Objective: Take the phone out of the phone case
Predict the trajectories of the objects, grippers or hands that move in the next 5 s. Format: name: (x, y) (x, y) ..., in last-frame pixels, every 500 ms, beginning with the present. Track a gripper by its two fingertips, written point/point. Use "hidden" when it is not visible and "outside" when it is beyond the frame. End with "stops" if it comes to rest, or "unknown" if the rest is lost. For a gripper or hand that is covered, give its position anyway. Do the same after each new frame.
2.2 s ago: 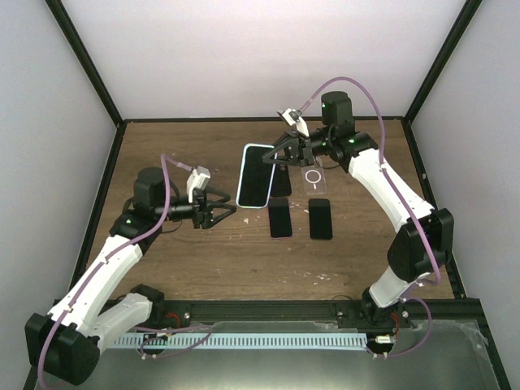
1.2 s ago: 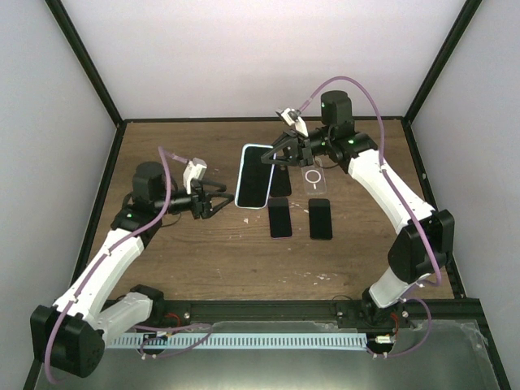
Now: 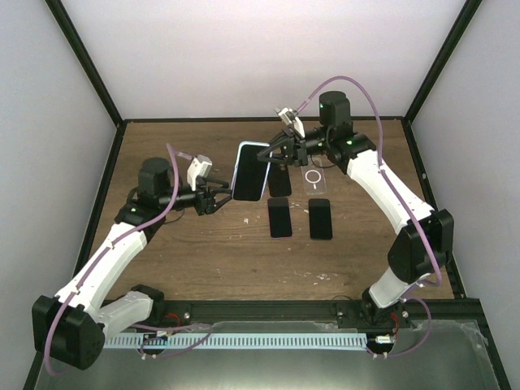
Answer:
smartphone with black screen: (251, 172) (250, 178) (243, 185) (237, 188) (230, 183) (222, 178) (217, 176) (216, 176) (215, 173) (215, 151) (239, 133)
light blue phone case: (251, 171) (250, 177) (242, 184) (236, 187) (229, 184) (222, 182) (217, 182) (216, 185) (215, 187) (212, 190) (220, 180)
robot's left gripper: (229, 185)/(236, 193) (240, 183)/(243, 190) (242, 184)/(244, 185) (233, 190)/(234, 190) (223, 184)/(223, 183) (220, 182)/(220, 181) (218, 185)/(219, 183) (217, 184)/(217, 183) (217, 187)/(217, 186) (210, 195)/(211, 194) (220, 183)/(220, 182)
robot's right gripper: (258, 158)/(257, 157) (257, 162)/(256, 161) (249, 167)/(248, 167) (240, 171)/(239, 170) (248, 158)/(250, 150) (233, 183)/(239, 162) (226, 192)/(229, 176) (225, 186)/(226, 178) (224, 182)/(224, 180) (227, 155)/(227, 153) (253, 139)/(254, 137)

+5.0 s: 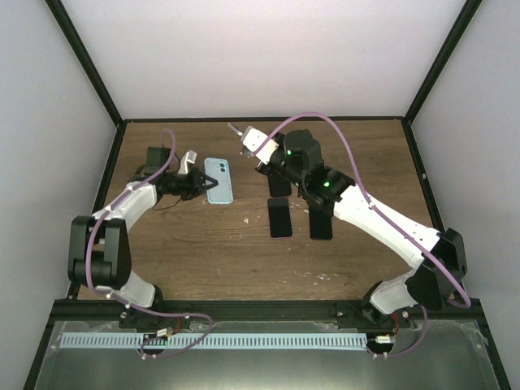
smartphone with black screen: (239, 132) (245, 134) (247, 133) (248, 132) (252, 137) (245, 141) (231, 149) (229, 164) (227, 177) (226, 205) (234, 225)
light blue phone case: (219, 180) (236, 179) stops
robot's left gripper: (216, 184)/(217, 183) (234, 181)/(235, 180) (231, 181)/(235, 179) (221, 184)/(237, 176) (205, 158)/(222, 150) (213, 160)/(218, 148) (215, 156)/(217, 147) (217, 158)/(217, 155) (220, 181)/(220, 180) (219, 209)/(220, 209) (229, 223)/(229, 222)
robot's right gripper: (250, 140)/(251, 138) (257, 140)/(259, 138) (260, 138)/(262, 136) (261, 137)/(262, 136) (260, 151)/(261, 149) (246, 155)/(246, 154) (235, 161)/(235, 159) (232, 172)/(232, 171) (243, 201)/(243, 186) (267, 210)/(271, 180) (272, 206)/(283, 175)

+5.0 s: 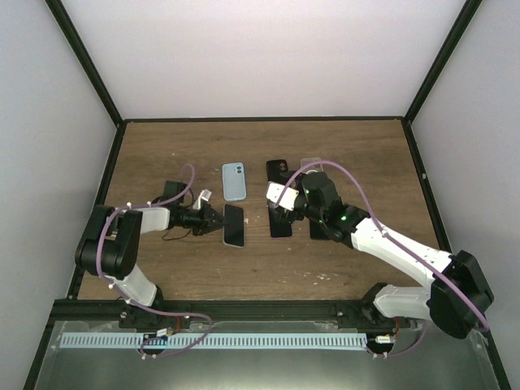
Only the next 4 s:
robot's left gripper: (228, 222)/(228, 222) (234, 217)/(234, 216) (228, 220)/(237, 212) (202, 204)/(219, 193) (153, 171)/(179, 166) (144, 197)/(172, 193) (147, 188)/(176, 187) (152, 173)/(181, 175) (154, 176)/(181, 177)
robot's right gripper: (272, 206)/(282, 174) (274, 206)/(286, 175) (272, 201)/(286, 170) (274, 176)/(297, 150) (321, 156)/(353, 149) (340, 199)/(371, 198) (341, 189)/(372, 188) (340, 180)/(370, 177) (339, 181)/(369, 177)

